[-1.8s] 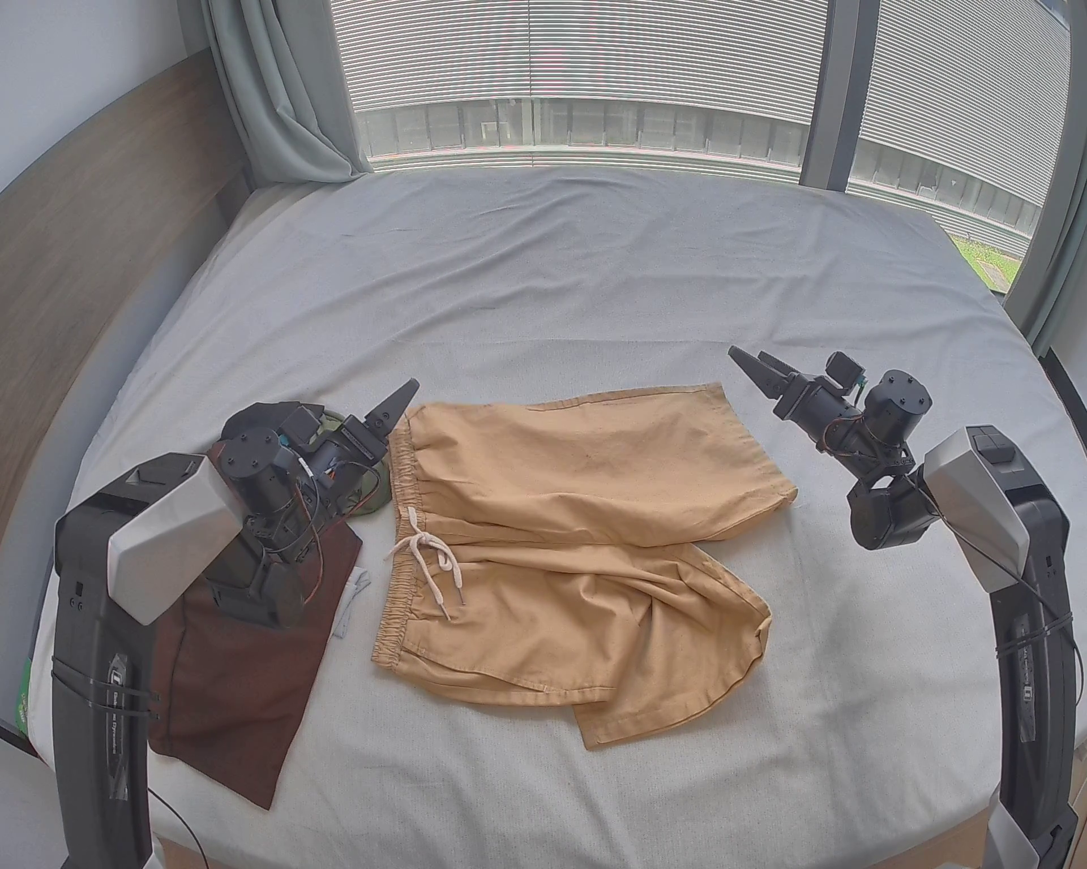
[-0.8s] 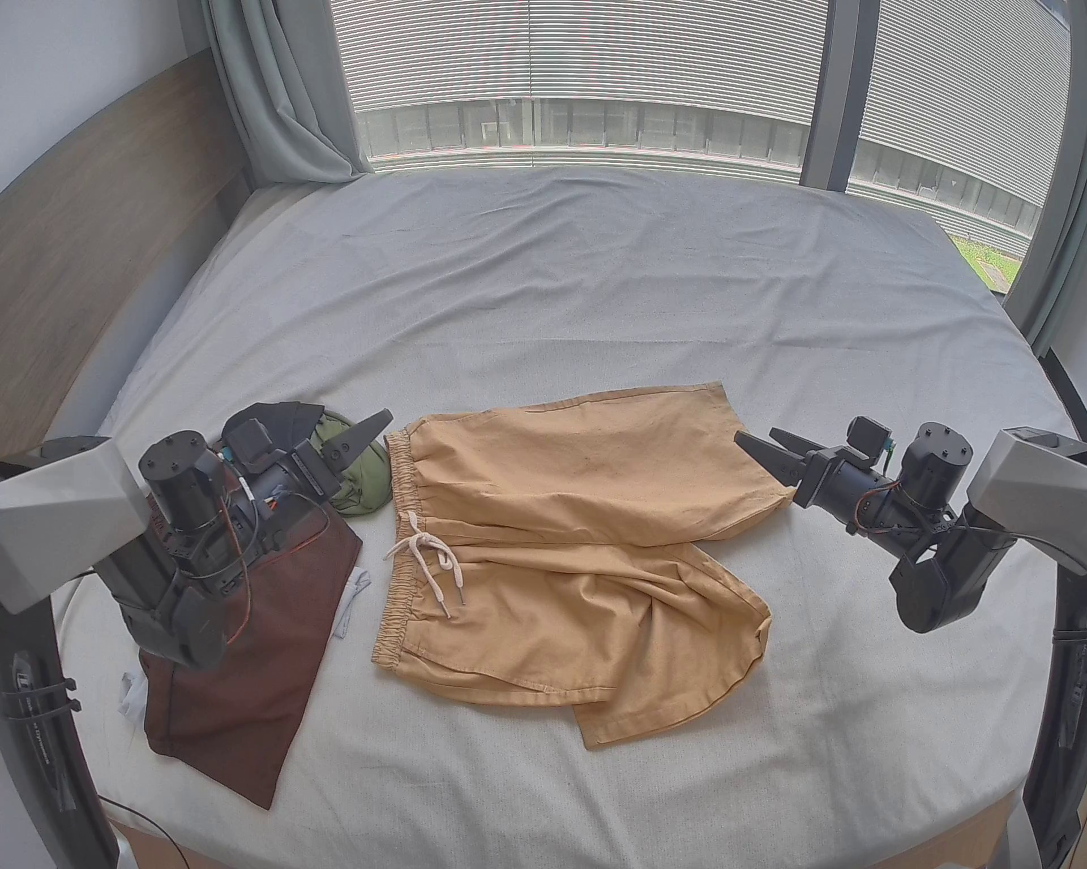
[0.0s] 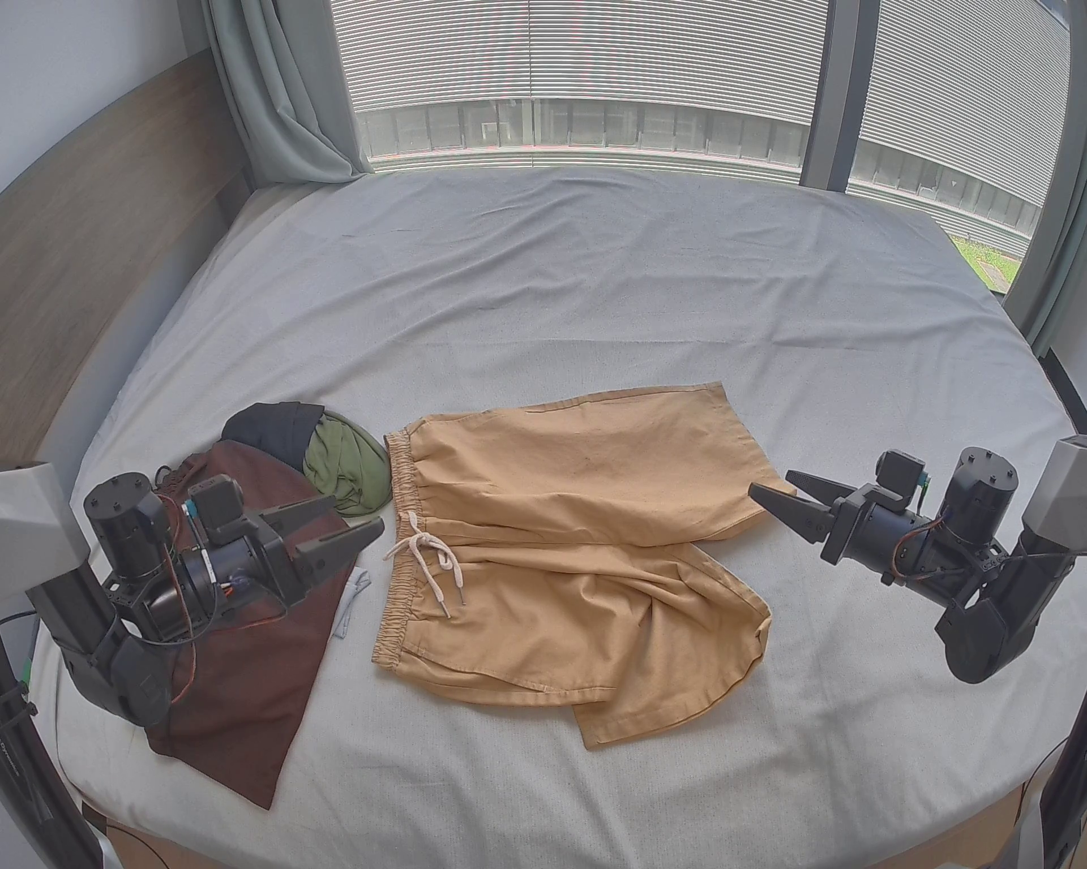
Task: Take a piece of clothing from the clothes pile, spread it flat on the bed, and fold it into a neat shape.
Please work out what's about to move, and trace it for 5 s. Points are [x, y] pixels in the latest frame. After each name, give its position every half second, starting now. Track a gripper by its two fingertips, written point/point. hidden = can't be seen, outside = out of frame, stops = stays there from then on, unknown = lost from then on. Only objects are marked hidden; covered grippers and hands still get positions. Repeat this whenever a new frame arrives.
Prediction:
robot's left gripper: [334, 503]/[379, 527] [336, 550]/[380, 597] [340, 568]/[384, 614] [345, 576]/[388, 621] [347, 580]/[391, 625] [353, 586]/[396, 632] [355, 590]/[398, 637] stops
robot's right gripper: [753, 487]/[789, 473] [745, 535]/[783, 517] [736, 577]/[777, 552] [729, 626]/[771, 598] [737, 644]/[780, 620] [754, 629]/[797, 609] [766, 624]/[785, 615] [789, 608]/[791, 607] [752, 641]/[795, 627] [753, 639]/[771, 635] [775, 613]/[778, 613]

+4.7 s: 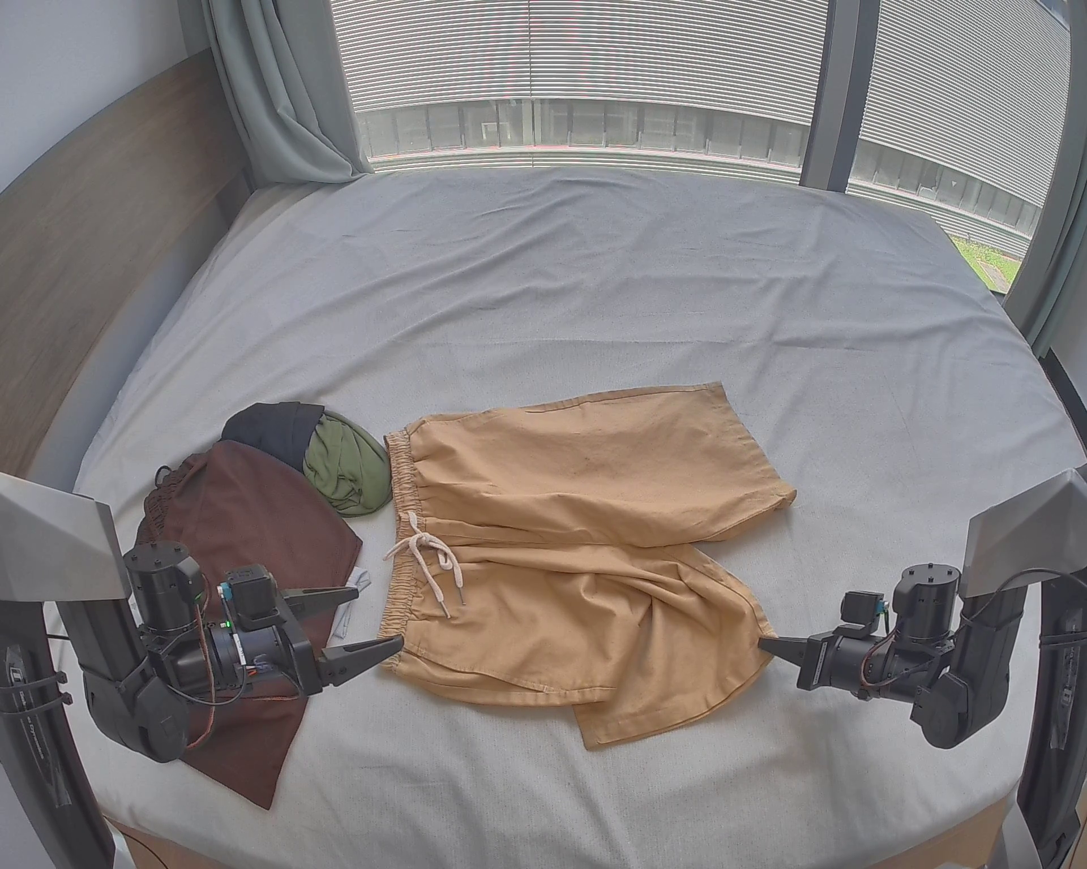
robot's right gripper: [761, 639]/[764, 638] [779, 595]/[782, 595] [787, 561]/[790, 560] [790, 527]/[793, 527] [784, 518]/[788, 518] [766, 537]/[811, 533] [750, 623]/[796, 612] [732, 663]/[778, 648] [721, 686]/[765, 672] [702, 689]/[741, 680] [704, 688]/[742, 680]

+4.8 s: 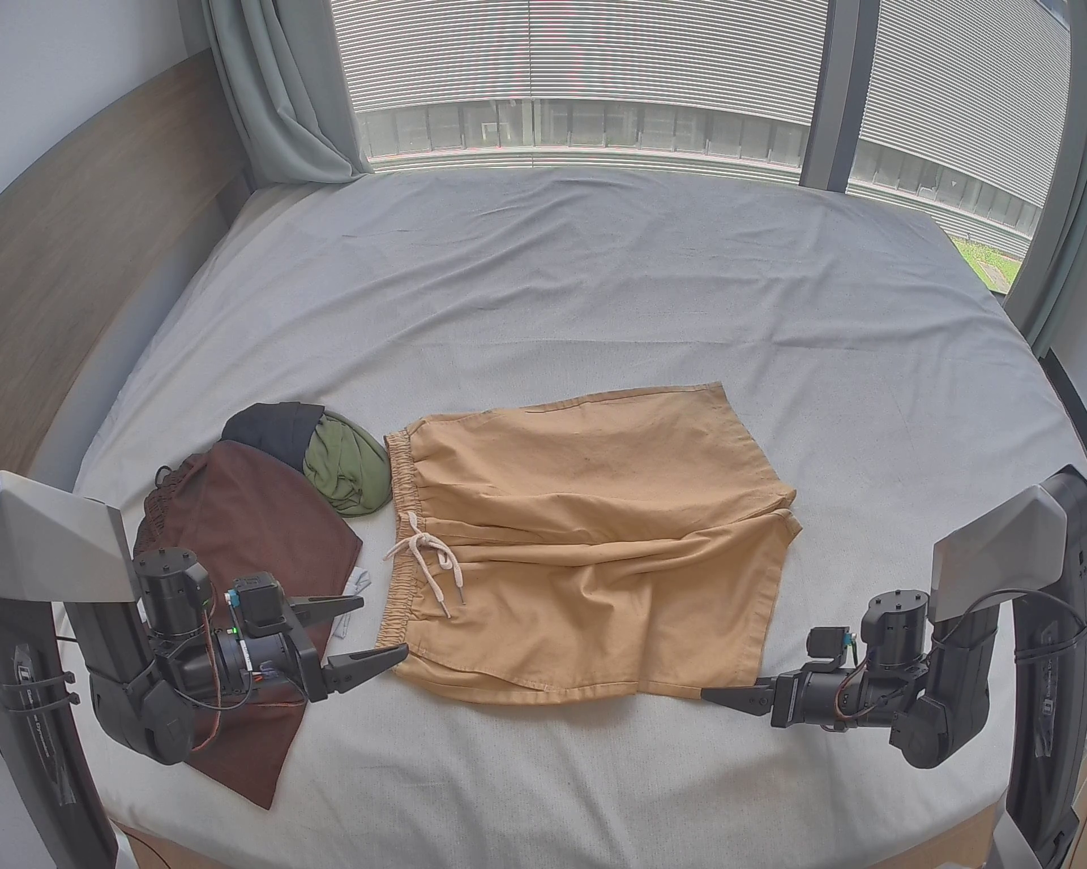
tan shorts: [589, 547] [589, 547] [589, 547] [589, 547] [589, 547] [589, 547] [589, 547] [593, 550] [596, 553] [600, 561] [599, 569]
robot's left gripper: [363, 603]/[406, 650] [363, 603]/[405, 650] [363, 605]/[405, 651] [367, 618]/[408, 656] [365, 640]/[404, 662] [371, 648]/[408, 653] [385, 651]/[425, 652] [404, 656]/[407, 656] [404, 658]/[407, 658] [402, 664]/[405, 664] [397, 679]/[400, 680]
robot's right gripper: [704, 690]/[743, 682] [722, 680]/[727, 679] [724, 682]/[726, 682] [724, 683]/[726, 682] [724, 682]/[726, 682] [724, 681]/[726, 681] [724, 681]/[726, 681] [726, 686]/[728, 685] [757, 696]/[759, 695] [788, 710]/[791, 709] [790, 717]/[792, 716]

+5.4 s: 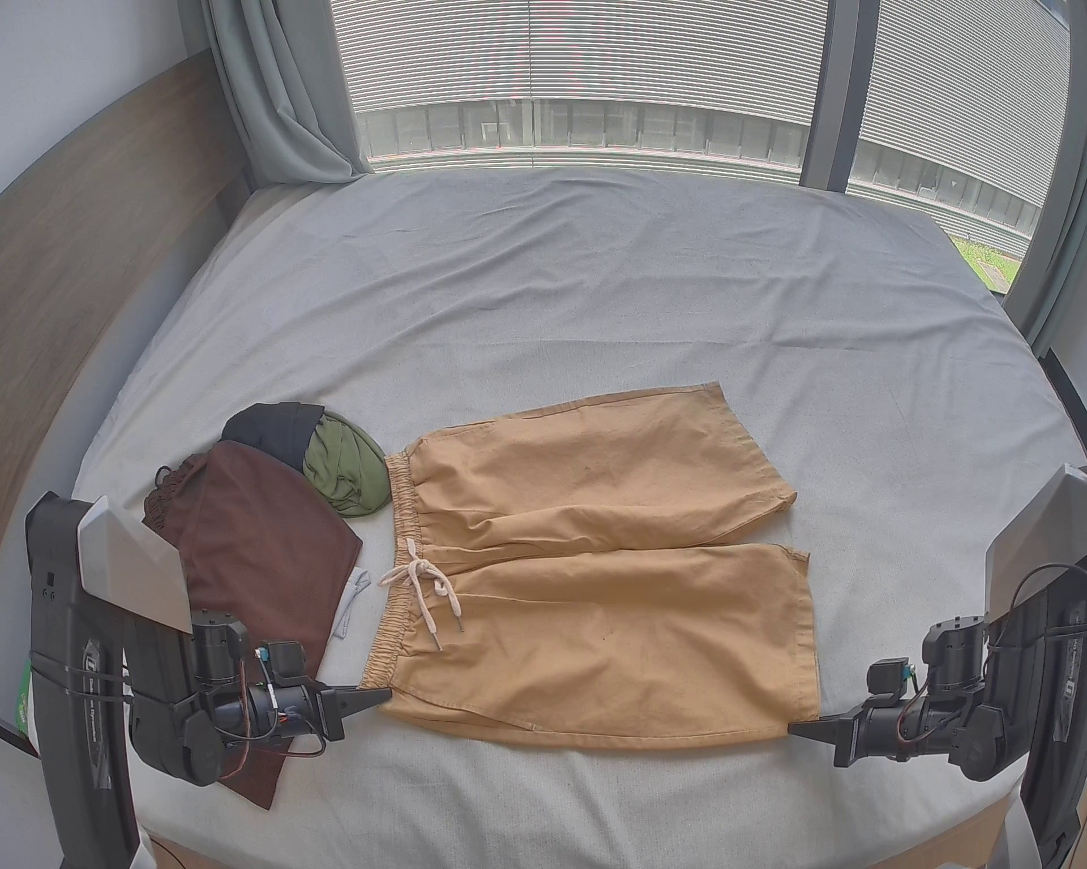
tan shorts: [598, 577] [598, 584] [597, 594] [596, 603] [594, 606] [594, 599] [594, 593] [594, 585] [594, 572] [594, 554] [594, 536]
robot's left gripper: [386, 694]/[389, 695] [381, 701]/[384, 702] [378, 722]/[381, 724] [374, 747]/[377, 749] [378, 746]/[381, 748] [383, 702]/[386, 704] [389, 677]/[391, 679] [387, 653]/[389, 655] [384, 630]/[387, 631] [381, 618]/[383, 620] [373, 593]/[376, 594]
robot's right gripper: [791, 725]/[793, 724] [791, 732]/[794, 731] [793, 750]/[796, 748] [801, 763]/[803, 761] [799, 742]/[802, 740] [798, 710]/[800, 708] [798, 688]/[800, 686] [801, 661]/[803, 659] [809, 635]/[811, 634] [815, 599]/[817, 598] [819, 537]/[820, 537]

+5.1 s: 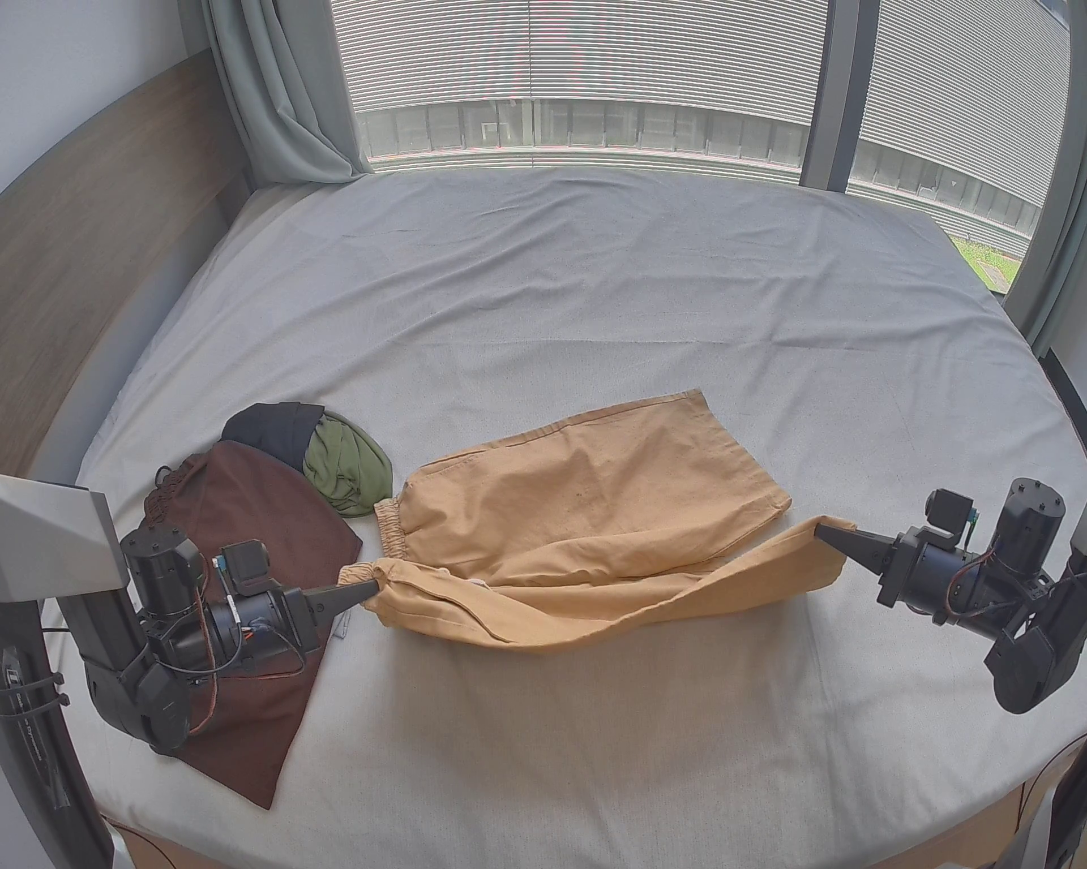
tan shorts: [594, 533] [599, 523] [604, 509] [602, 500] [599, 494] [597, 494] [599, 494] [596, 497] [590, 500] [577, 504] [577, 504]
robot's left gripper: [371, 587]/[374, 587] [371, 566]/[374, 566] [367, 545]/[370, 545] [364, 526]/[367, 525] [367, 513]/[371, 512] [378, 504]/[381, 502] [383, 510]/[386, 508] [380, 507]/[383, 505] [380, 509]/[384, 507] [352, 502]/[389, 477] [348, 499]/[389, 472]
robot's right gripper: [819, 526]/[820, 525] [814, 472]/[815, 472] [798, 420]/[799, 421] [784, 373]/[786, 373] [770, 359]/[772, 359] [756, 358]/[757, 359] [736, 365]/[738, 366] [730, 376]/[731, 377] [727, 376]/[729, 377] [712, 370]/[741, 380] [705, 408]/[735, 419]

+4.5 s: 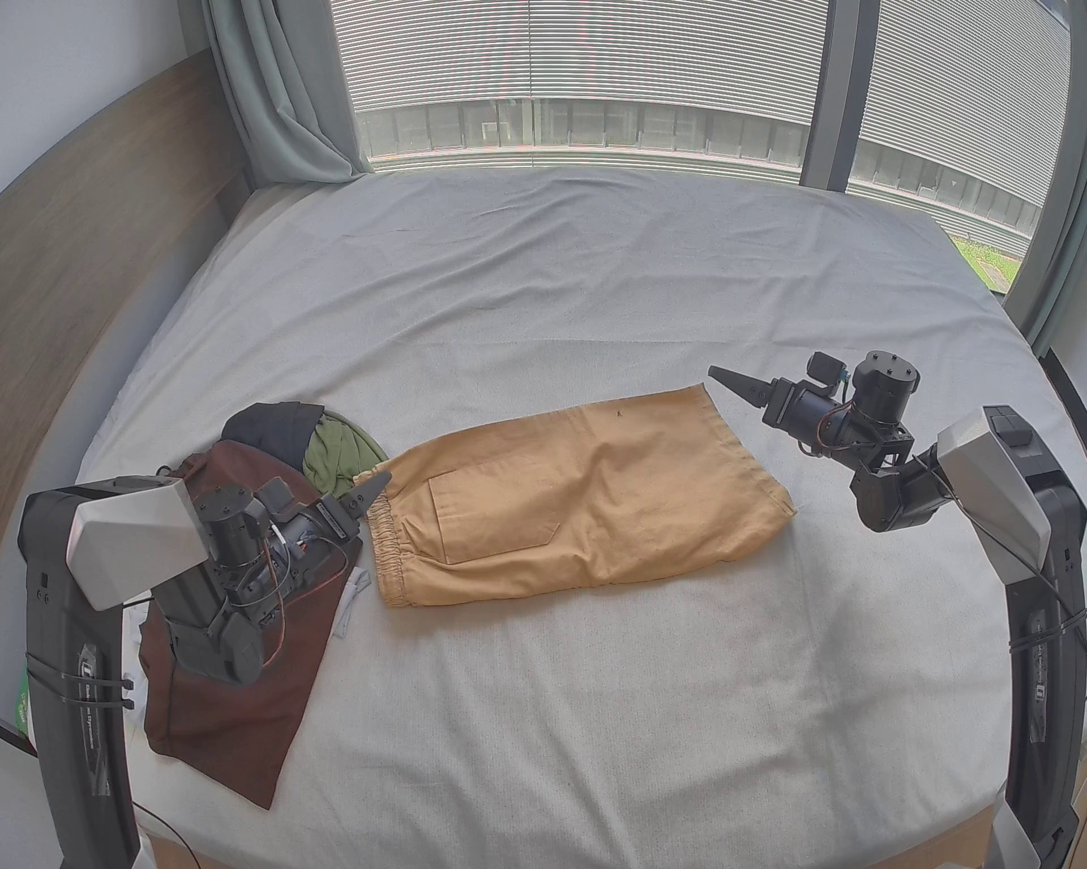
robot's right gripper: [712, 370]/[741, 380] [705, 408]/[735, 419] [704, 459]/[737, 470] [717, 492]/[748, 506] [714, 516]/[746, 531] [710, 538]/[743, 553] [698, 550]/[731, 563] [666, 535]/[699, 555] [649, 520]/[680, 543] [665, 540]/[667, 541] [674, 569]/[676, 571]

